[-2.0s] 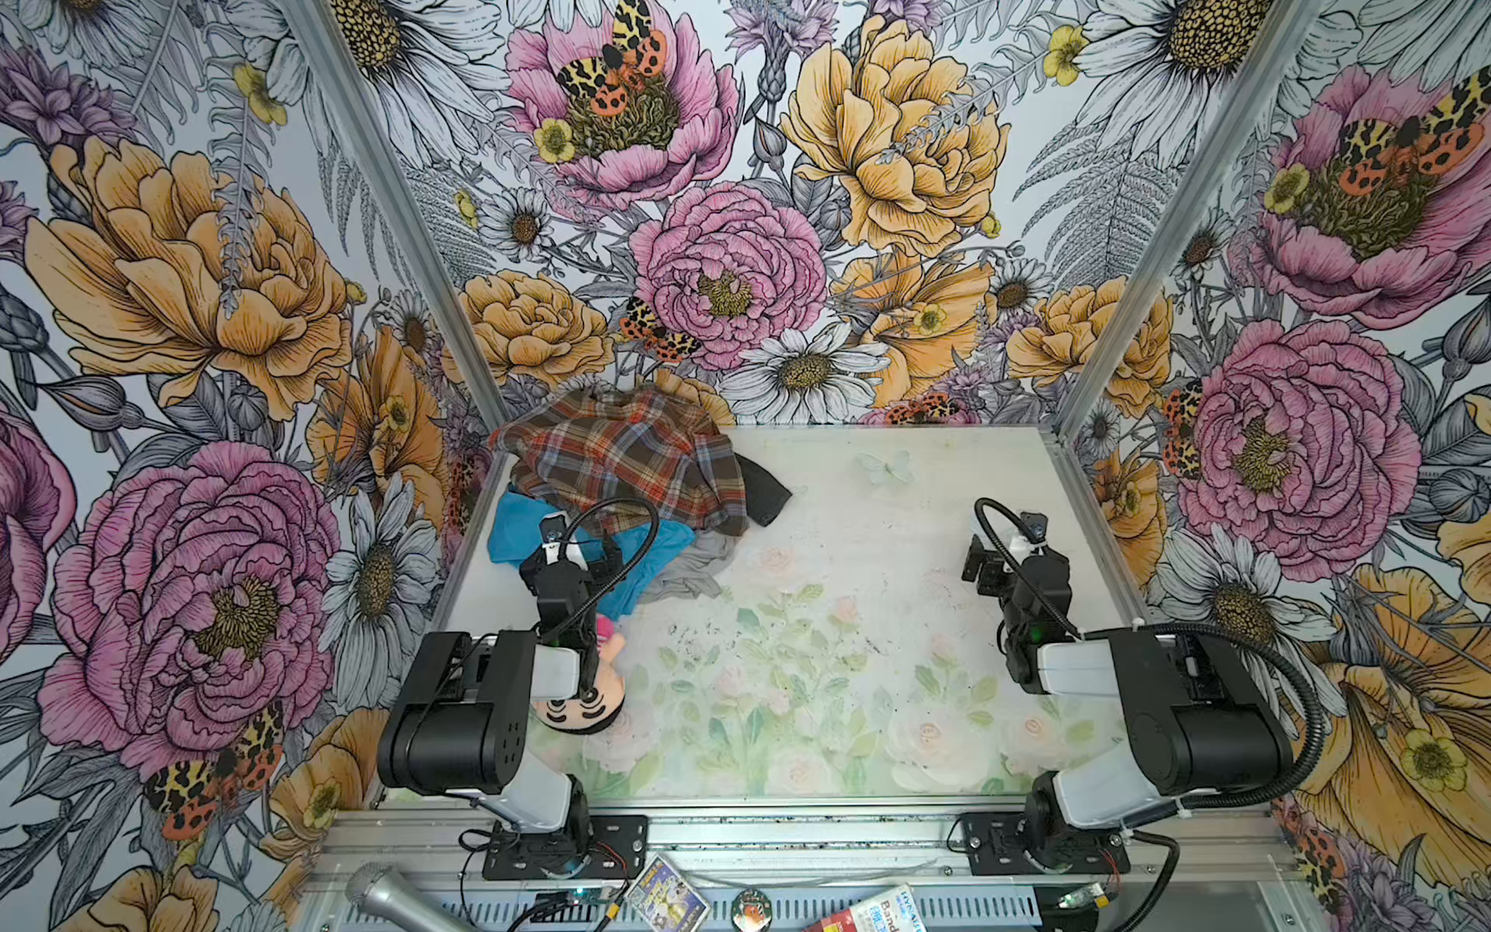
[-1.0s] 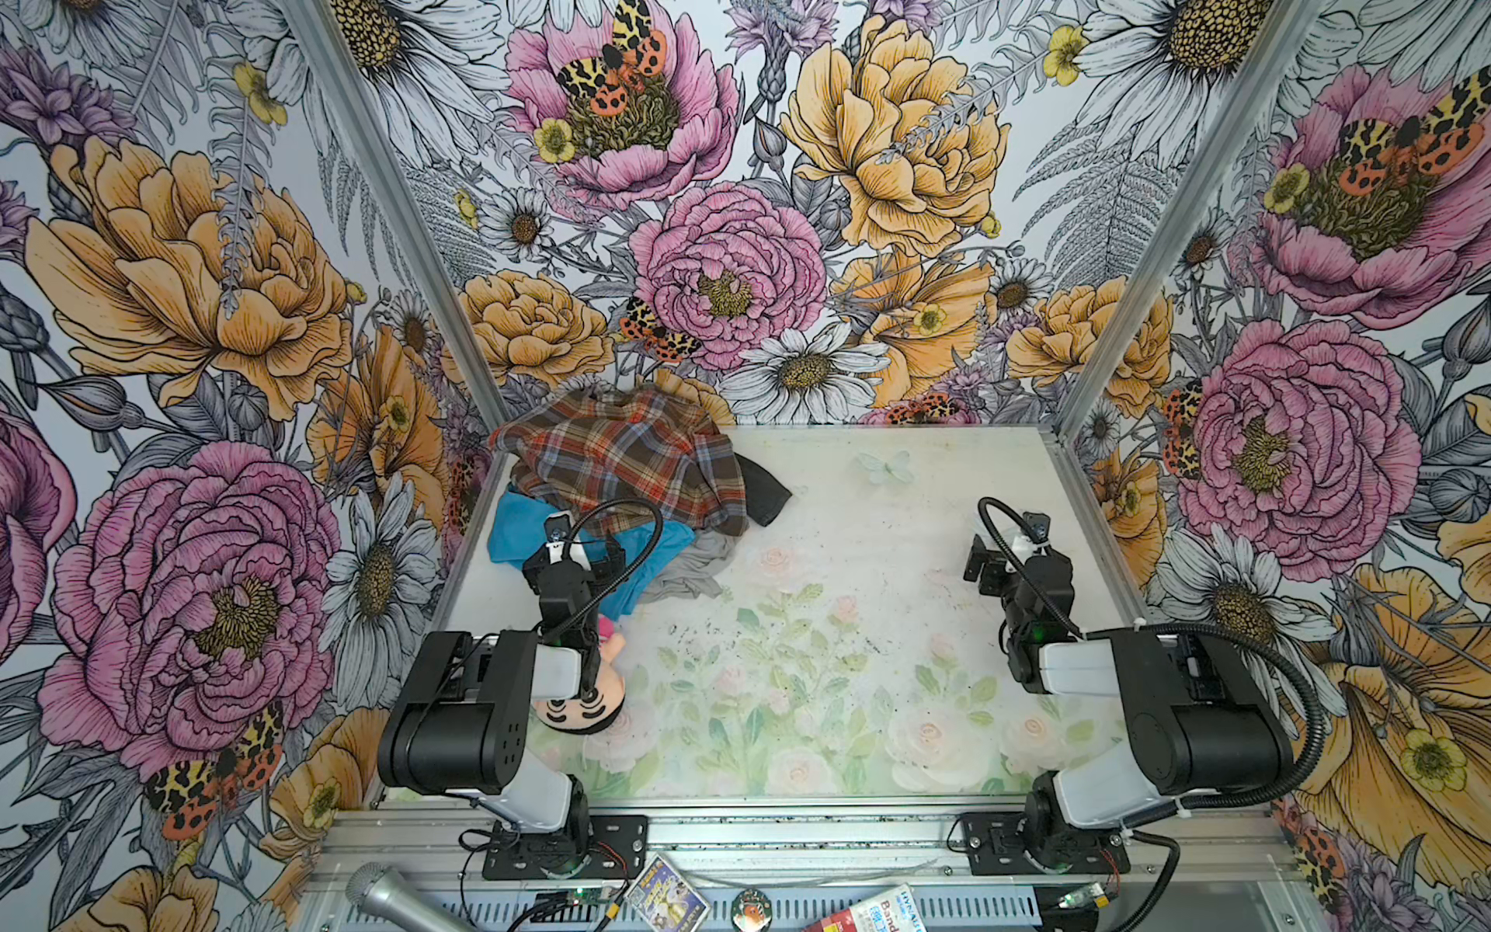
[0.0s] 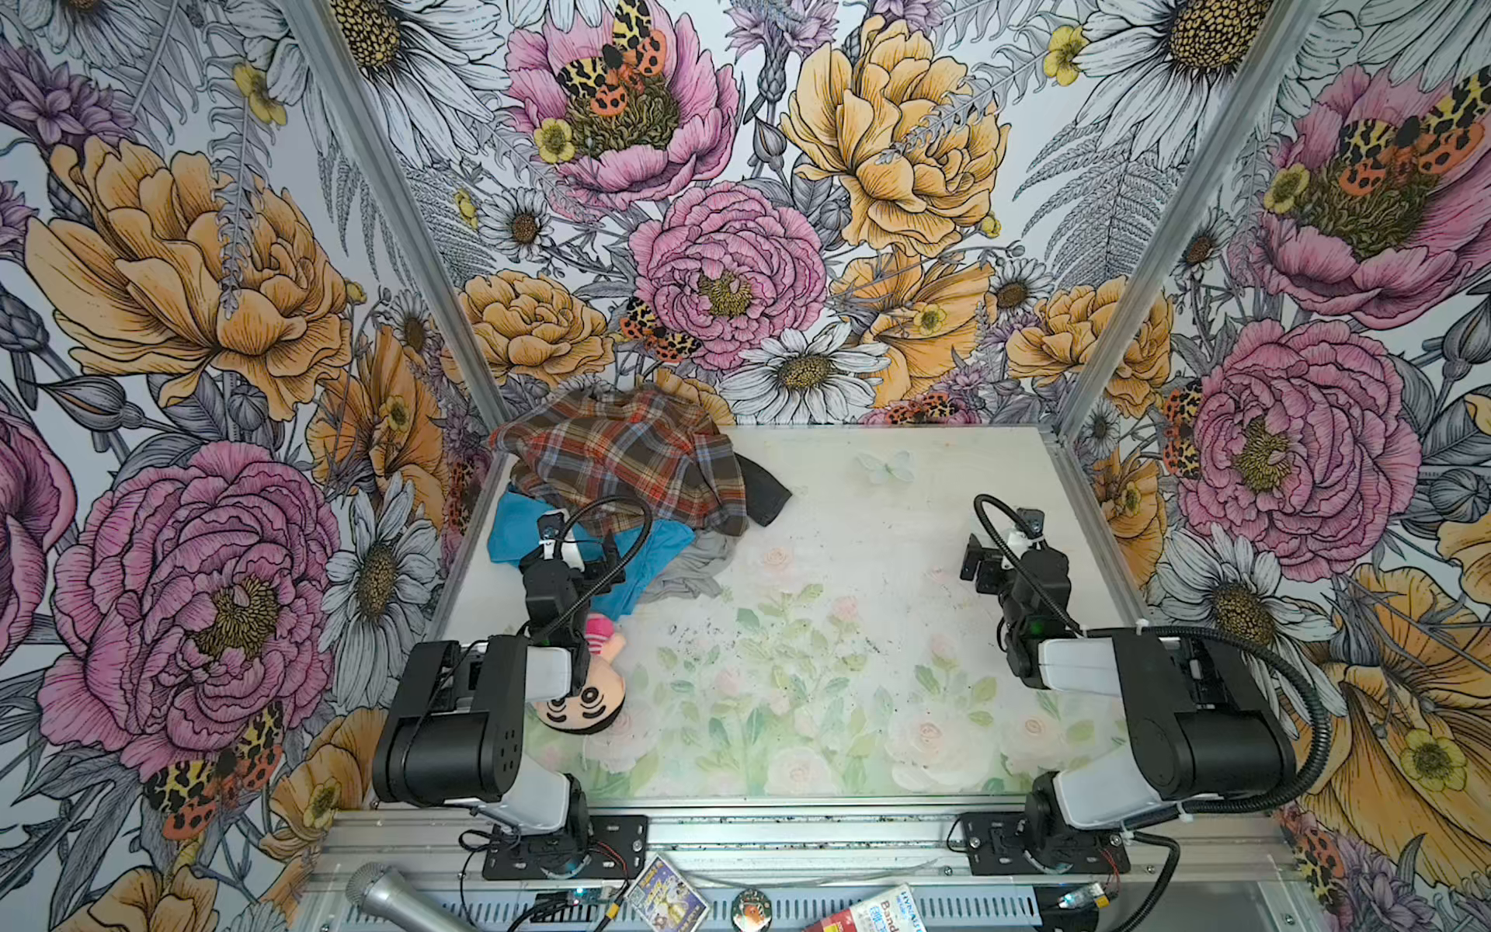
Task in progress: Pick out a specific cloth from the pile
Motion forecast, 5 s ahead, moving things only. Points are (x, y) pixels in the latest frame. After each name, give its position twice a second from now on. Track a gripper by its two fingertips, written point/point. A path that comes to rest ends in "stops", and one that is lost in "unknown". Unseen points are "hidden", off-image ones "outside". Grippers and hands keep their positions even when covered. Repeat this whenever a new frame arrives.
robot's left gripper: (552, 542)/(610, 534) (537, 524)/(598, 511) (541, 533)/(602, 516) (572, 587)/(626, 570) (592, 566)/(641, 561) (606, 579)/(643, 580) (612, 592)/(638, 594) (615, 597)/(632, 599) (619, 593)/(621, 593) (612, 565)/(614, 565) (606, 521)/(607, 521)
robot's right gripper: (972, 538)/(1033, 544) (962, 520)/(1026, 522) (924, 485)/(988, 485) (879, 510)/(937, 506) (864, 519)/(920, 513) (863, 523)/(918, 516) (836, 535)/(887, 525) (769, 562)/(814, 541) (762, 554)/(806, 532) (753, 547)/(798, 526) (744, 543)/(789, 519)

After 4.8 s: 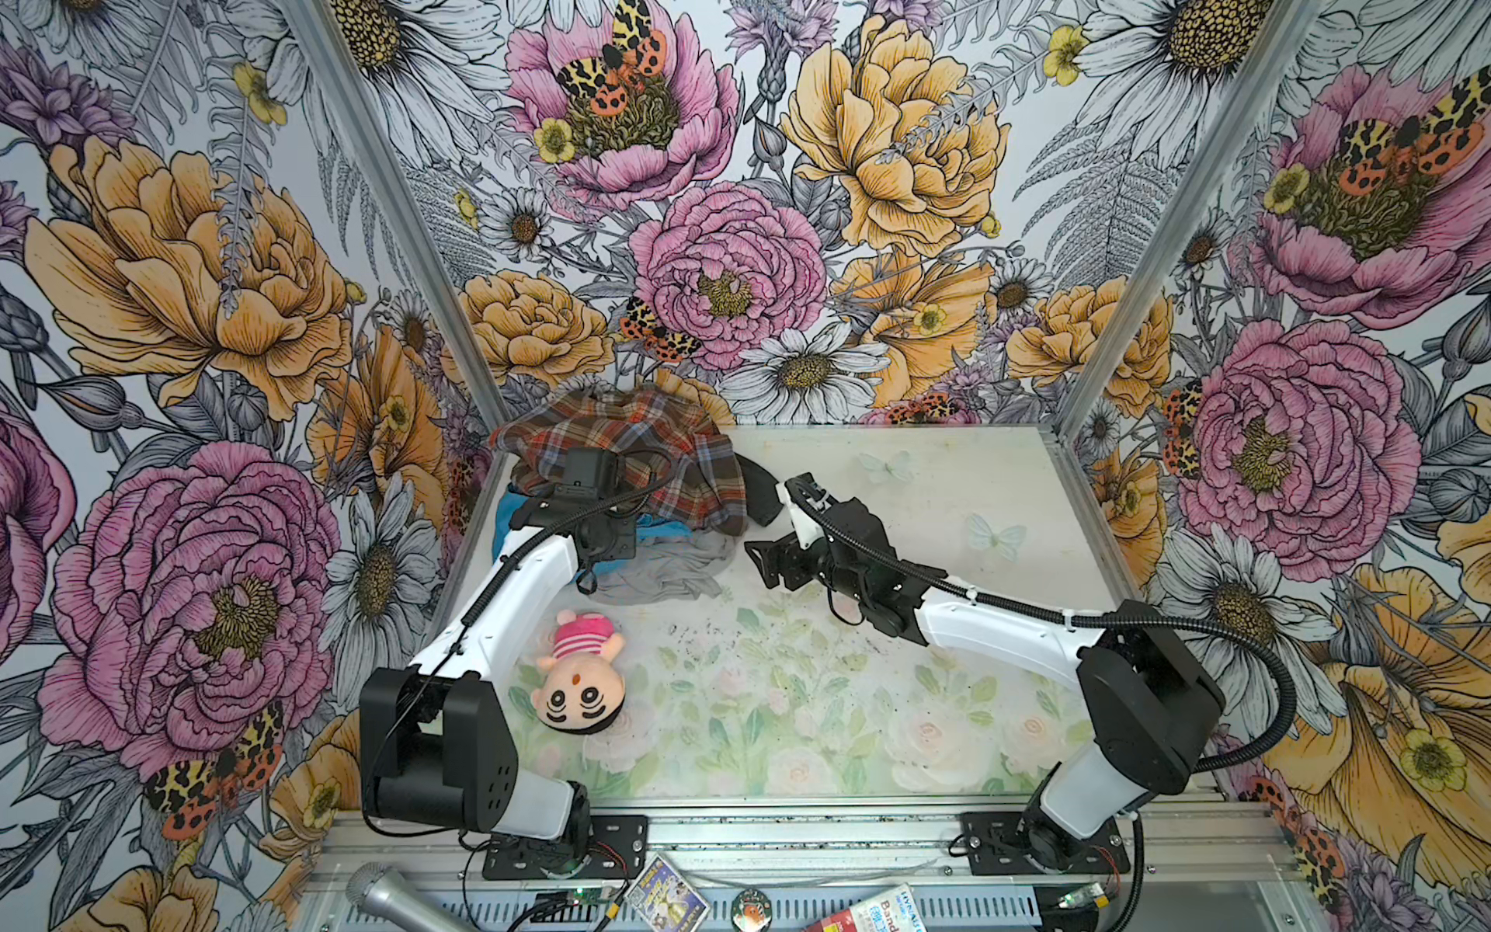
bright blue cloth: (585, 531) (594, 513) (594, 486) (628, 497) (659, 508) (669, 508) (698, 503) (789, 481) (871, 455) (952, 460) (1001, 469)
robot's left gripper: (608, 539)/(609, 539) (598, 484)/(599, 484) (584, 426)/(585, 425) (603, 382)/(604, 381) (652, 391)/(654, 390) (667, 412)/(668, 412) (656, 439)/(671, 435) (666, 460)/(705, 457) (702, 499)/(750, 503) (739, 523)/(785, 534) (759, 516)/(803, 528)
robot's right gripper: (746, 545)/(791, 522) (737, 523)/(783, 499) (719, 496)/(766, 469) (681, 504)/(725, 470) (663, 509)/(690, 488) (676, 488)/(678, 487) (710, 447)/(712, 446) (783, 400)/(786, 399) (891, 377)/(894, 377) (988, 363)/(990, 364) (1053, 362)/(1056, 363)

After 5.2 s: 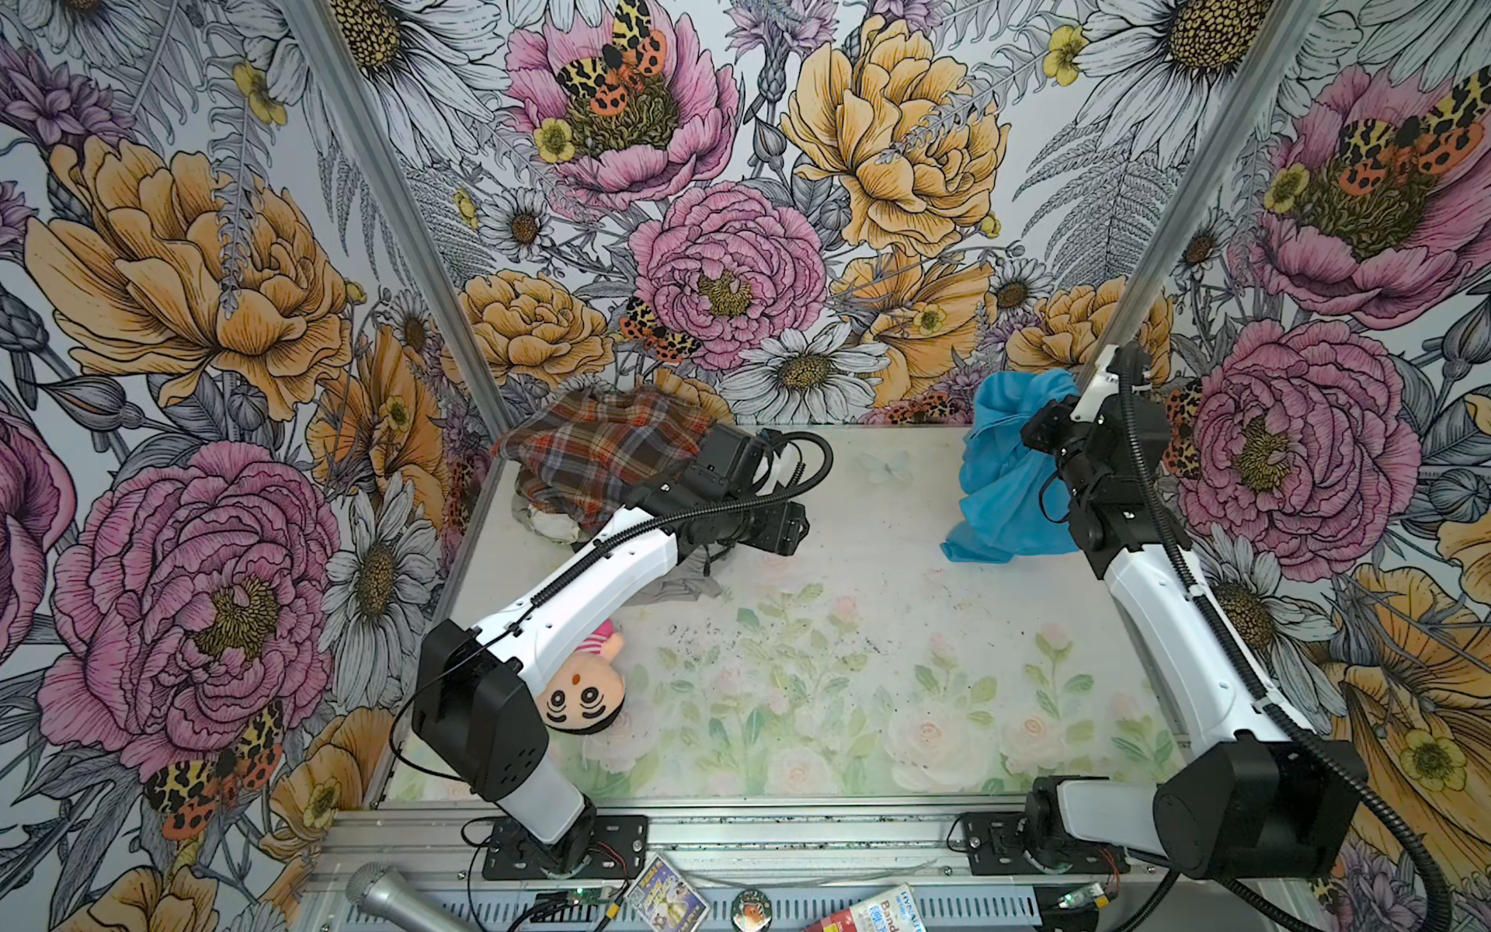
bright blue cloth: (1020, 473) (1016, 538) (1009, 587) (1009, 602) (1007, 605) (998, 601) stops
robot's left gripper: (763, 517)/(807, 530) (757, 513)/(801, 524) (742, 507)/(786, 516) (716, 507)/(761, 512) (668, 490)/(716, 487) (597, 503)/(654, 486) (532, 544)/(591, 516) (538, 570)/(599, 553) (553, 545)/(611, 534) stops
robot's right gripper: (1052, 391)/(1055, 392) (1057, 472)/(1060, 474) (1032, 534)/(1034, 535) (1016, 558)/(1018, 559) (996, 561)/(1025, 580) (1016, 520)/(1065, 553) (1016, 528)/(1081, 550) (996, 561)/(1059, 575) (986, 532)/(1047, 541) (977, 542)/(1037, 551) (977, 542)/(1037, 551)

